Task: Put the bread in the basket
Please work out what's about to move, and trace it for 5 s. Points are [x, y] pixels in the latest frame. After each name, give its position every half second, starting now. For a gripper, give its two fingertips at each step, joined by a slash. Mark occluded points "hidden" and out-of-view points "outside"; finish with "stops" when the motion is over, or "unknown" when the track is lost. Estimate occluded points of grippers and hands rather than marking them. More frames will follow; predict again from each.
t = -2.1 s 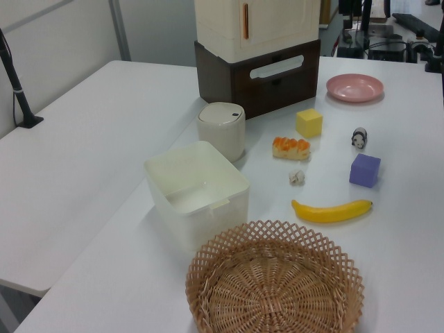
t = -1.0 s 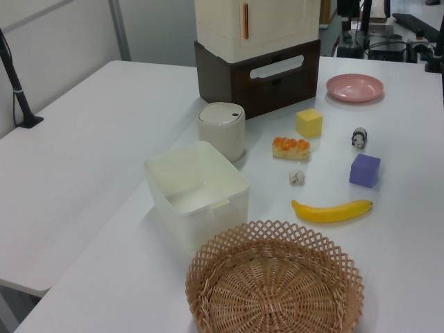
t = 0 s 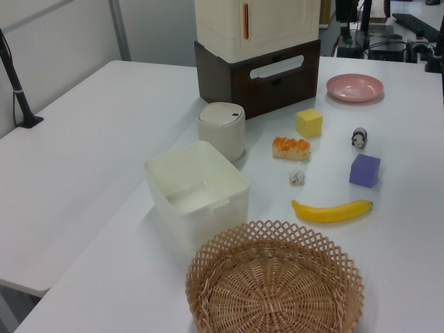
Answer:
gripper: [355, 23]/[347, 36] [351, 25]/[344, 38] [345, 30]/[338, 43] [340, 37]/[334, 51] [336, 50]/[331, 63] [325, 87]/[322, 102] [316, 96]/[311, 112] [300, 124]/[295, 141] [292, 147]/[287, 165] [292, 147]/[290, 154] [293, 139]/[292, 142]

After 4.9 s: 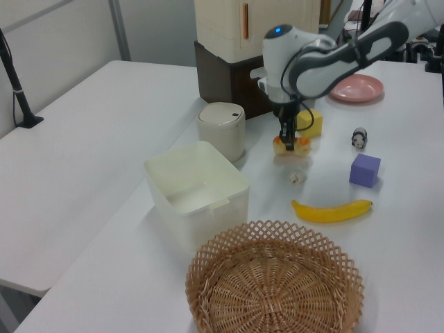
bread with orange topping: [291, 146] [290, 122] [296, 158] [291, 188] [272, 203] [278, 204] [278, 204] [278, 204] [279, 205] [280, 207] [278, 198]
gripper: [293, 146]/[292, 149] [291, 119]/[290, 122] [290, 162]/[290, 166] [296, 183]/[295, 193] [303, 178]/[299, 208] [294, 161]/[288, 189] [286, 138]/[295, 160] [286, 165]/[302, 186] [287, 187]/[304, 207] [292, 195]/[297, 202] [288, 186]/[291, 191]

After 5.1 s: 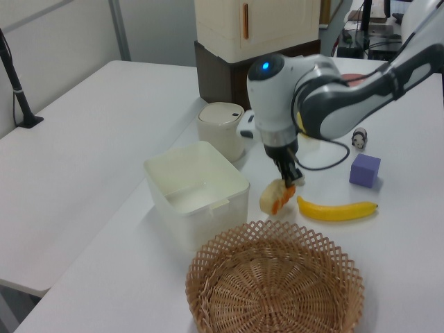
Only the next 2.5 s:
bread with orange topping: [277, 196] [284, 157] [291, 206] [243, 279] stops
gripper: [288, 182]/[291, 187] [295, 140]/[298, 145] [312, 181]/[316, 189] [295, 172]/[303, 203] [295, 108]/[293, 133] [326, 51]/[319, 66]

